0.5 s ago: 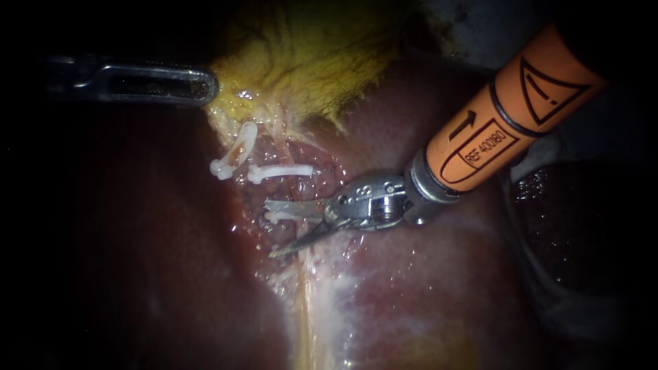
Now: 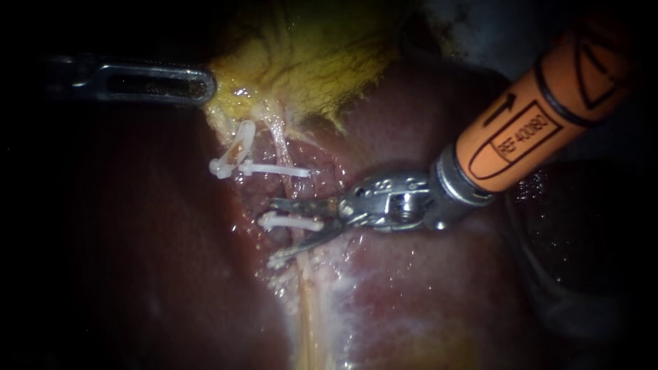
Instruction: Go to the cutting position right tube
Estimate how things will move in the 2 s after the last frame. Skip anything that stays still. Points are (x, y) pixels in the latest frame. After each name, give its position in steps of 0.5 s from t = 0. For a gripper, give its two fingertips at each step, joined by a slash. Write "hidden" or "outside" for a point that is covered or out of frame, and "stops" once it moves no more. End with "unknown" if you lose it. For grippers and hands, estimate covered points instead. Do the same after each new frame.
right gripper: (269, 203)/(273, 258) (298, 182)/(302, 228) (274, 183)/(274, 224) (236, 193)/(251, 232) (224, 203)/(246, 243)

